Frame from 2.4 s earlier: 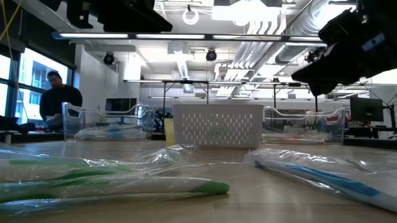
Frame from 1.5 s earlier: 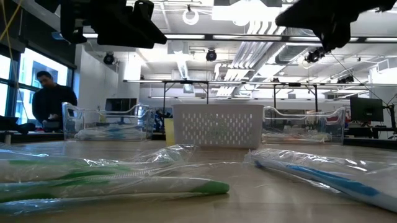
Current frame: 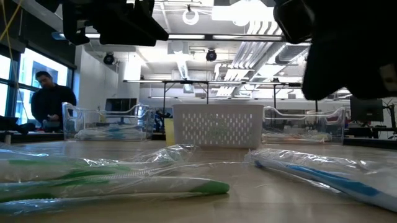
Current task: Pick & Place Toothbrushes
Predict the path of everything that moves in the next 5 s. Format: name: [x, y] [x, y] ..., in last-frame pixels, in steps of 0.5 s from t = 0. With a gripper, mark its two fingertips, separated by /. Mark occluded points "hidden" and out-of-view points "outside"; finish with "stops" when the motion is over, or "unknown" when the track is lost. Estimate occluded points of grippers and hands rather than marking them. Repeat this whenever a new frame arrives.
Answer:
blue toothbrush in clear wrapper: [335, 180] [331, 173] [327, 167] [326, 162] [326, 159] [323, 157] [318, 157] [313, 156] [303, 154] [298, 153] [298, 153]
robot's right gripper: [311, 94]/[311, 94] [383, 153]/[384, 154] outside [329, 141]/[329, 141] [309, 90]/[310, 90] [347, 116]/[348, 116] [392, 173]/[392, 173] [358, 165]/[358, 165] [338, 155]/[338, 155] [305, 146]/[305, 145] [283, 148]/[283, 148]

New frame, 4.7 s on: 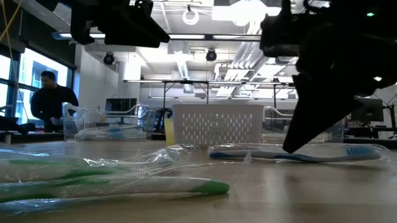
robot's right gripper: [288, 143]/[288, 143] [283, 127]/[283, 127] [325, 94]/[325, 94] [326, 114]/[326, 114] [319, 105]/[318, 105] [314, 96]/[314, 96] [321, 124]/[311, 131] [324, 153]/[312, 154] [320, 158]/[315, 156] [319, 158]/[319, 158] [316, 157]/[316, 157]

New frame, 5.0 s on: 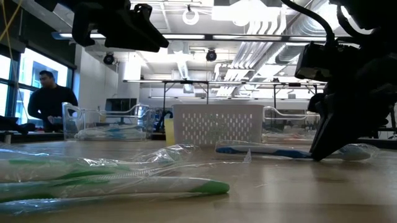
blue toothbrush in clear wrapper: [296, 152] [296, 152] [285, 123] [267, 32] hidden hidden hidden hidden hidden hidden hidden
robot's left gripper: [167, 45]/[159, 49] [168, 44]/[162, 44] [167, 46]/[162, 43] [183, 6]/outside outside outside outside outside outside outside outside
robot's right gripper: [316, 157]/[316, 157] [316, 157]/[316, 157] [305, 127]/[304, 127] [289, 45]/[288, 45] outside outside outside outside outside outside outside

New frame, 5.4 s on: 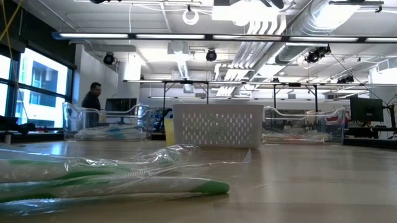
blue toothbrush in clear wrapper: hidden hidden hidden [145, 43] [129, 73] [121, 101] [118, 113] [116, 122] [114, 127] stops
robot's left gripper: outside outside [186, 12]/[186, 12] [152, 43]/[152, 43] [135, 69]/[136, 69] [120, 103]/[120, 104] [126, 108]/[126, 109] [126, 107]/[126, 110] [137, 106]/[137, 108] [161, 81]/[160, 84] [177, 61]/[176, 64]
robot's right gripper: outside outside outside/[327, 11] [338, 0]/[322, 20] outside/[320, 15] outside/[317, 15] outside/[313, 17] [316, 7]/[305, 24] [313, 9]/[303, 25] stops

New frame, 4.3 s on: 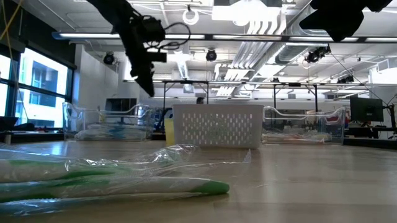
robot's left gripper: [152, 94]/[151, 96] [169, 69]/[166, 71] [157, 69]/[154, 72] [131, 21]/[124, 19] [119, 5]/[106, 2] outside outside [111, 15]/[90, 1] outside outside outside
robot's right gripper: [313, 9]/[303, 25] [313, 9]/[303, 26] [313, 10]/[303, 26] [299, 18]/[293, 32] [297, 19]/[292, 33] stops

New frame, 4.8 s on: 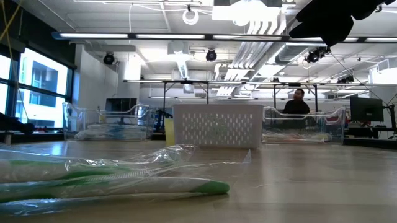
green toothbrush in clear wrapper: [90, 167] [90, 167] [90, 167] [90, 167] [90, 167] [90, 167] [90, 167] [90, 167] [99, 164] [107, 161] [150, 149]
green toothbrush in clear wrapper: [112, 187] [112, 187] [112, 187] [112, 187] [112, 187] [112, 187] [112, 187] [112, 187] [112, 187] [112, 183] [139, 166]
robot's left gripper: outside outside outside outside outside [159, 22]/outside [107, 121]/[96, 95] [97, 151]/[93, 139] [103, 181]/[101, 178] [108, 181]/[109, 178] [163, 170]/[164, 169]
robot's right gripper: [298, 21]/[293, 35] [298, 21]/[293, 35] [296, 24]/[290, 35] [298, 27]/[292, 38] [302, 30]/[295, 41] [303, 33]/[296, 43] [305, 40]/[298, 49] [310, 58]/[303, 66] [309, 55]/[302, 64] [309, 55]/[302, 63] [320, 54]/[309, 64]

